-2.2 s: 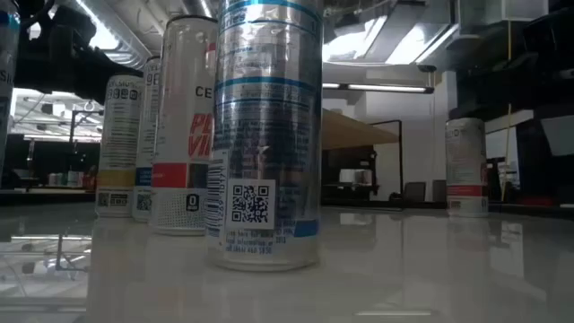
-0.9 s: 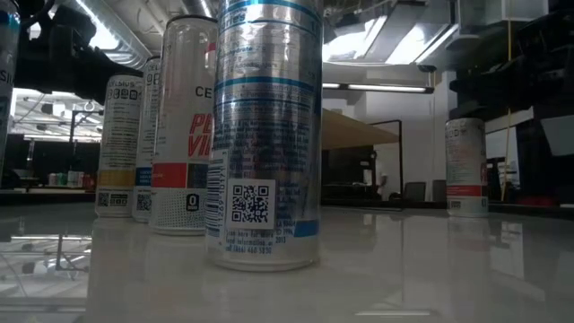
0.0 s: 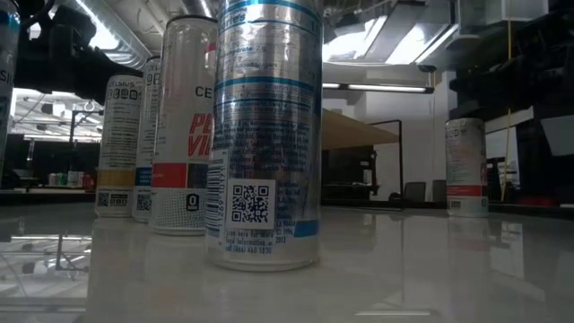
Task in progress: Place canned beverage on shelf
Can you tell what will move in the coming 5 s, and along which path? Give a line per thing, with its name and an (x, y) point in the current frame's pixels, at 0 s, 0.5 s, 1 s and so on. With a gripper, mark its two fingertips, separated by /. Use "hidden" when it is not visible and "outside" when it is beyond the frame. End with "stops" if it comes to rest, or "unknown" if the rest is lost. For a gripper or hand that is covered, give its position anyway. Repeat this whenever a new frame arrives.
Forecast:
robot's right gripper: (448, 88)/(448, 88) (450, 66)/(450, 66) (475, 18)/(467, 26) (480, 9)/(450, 42) outside/(448, 20) (448, 14)/(435, 32) (453, 57)/(435, 59) (459, 86)/(434, 89) (471, 113)/(440, 118) (481, 125)/(448, 132) (479, 125)/(447, 132)

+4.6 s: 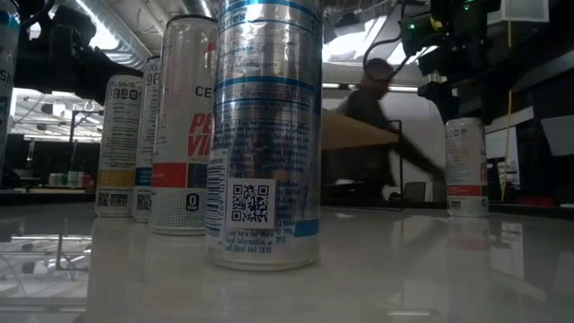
white Celsius Peach Vibe can: (466, 168) (466, 168) (466, 168) (466, 168) (466, 168) (464, 168) (458, 168) stops
robot's right gripper: (481, 125)/(448, 132) (478, 126)/(446, 132) (478, 125)/(446, 132) (484, 131)/(451, 137) (477, 138)/(448, 143) (467, 138)/(455, 143) (448, 138)/(461, 143) (445, 138)/(460, 143) (445, 138)/(460, 143) (441, 137)/(461, 144) (441, 127)/(443, 134)

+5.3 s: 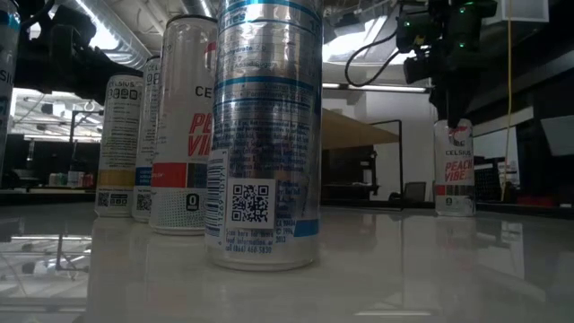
white Celsius Peach Vibe can: (454, 168) (454, 168) (454, 168) (455, 163) (441, 124) (407, 83) (380, 74) (366, 80) (367, 81) (368, 81) (371, 85)
robot's right gripper: (448, 127)/(441, 134) (457, 134)/(445, 141) (457, 140)/(446, 146) (455, 139)/(449, 144) (444, 100)/(443, 109) (408, 47)/(412, 62) (373, 47)/(375, 59) (372, 57)/(375, 67) (372, 56)/(376, 67) (372, 56)/(376, 67) (374, 62)/(377, 73)

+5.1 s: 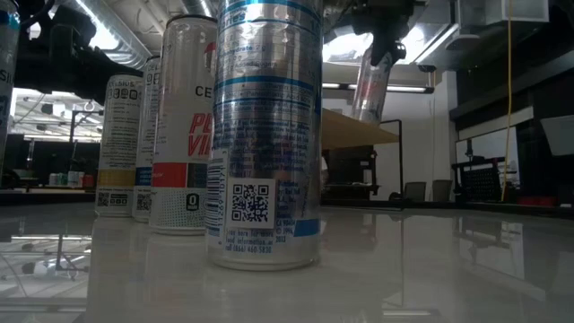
robot's left gripper: (156, 81)/(156, 81) (156, 81)/(156, 81) (156, 81)/(156, 81) (156, 81)/(156, 81) (156, 81)/(156, 81) (154, 48)/(154, 48) (144, 11)/(144, 11) (157, 2)/outside (183, 8)/outside (204, 27)/(221, 20) (181, 103)/(197, 98)
robot's right gripper: (375, 66)/(378, 77) (376, 69)/(379, 80) (375, 69)/(379, 81) (373, 71)/(377, 83) (377, 70)/(381, 83) (374, 49)/(378, 63) (412, 6)/(413, 24) (437, 20)/(436, 43) (437, 45)/(430, 70) stops

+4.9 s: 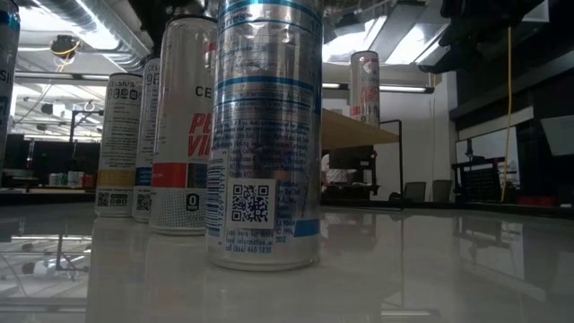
robot's left gripper: (189, 90)/(205, 83) (179, 121)/(195, 117) (177, 121)/(194, 117) (173, 120)/(190, 119) (174, 120)/(191, 119) (172, 122)/(196, 118) (176, 133)/(200, 129) (171, 142)/(195, 140) (174, 144)/(197, 142) (179, 144)/(193, 142) (197, 120)/(212, 116)

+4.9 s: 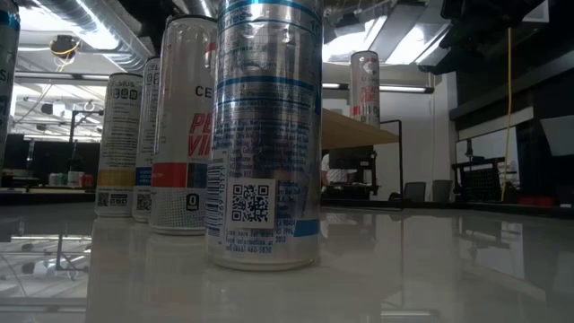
robot's left gripper: (191, 129)/(206, 126) (223, 73)/(236, 65) (259, 12)/outside (229, 31)/(225, 12) (218, 34)/(213, 14) (219, 37)/(214, 17) (220, 37)/(215, 16) (220, 38)/(215, 16) (222, 39)/(215, 14) (221, 40)/(214, 13) (216, 42)/(220, 11)

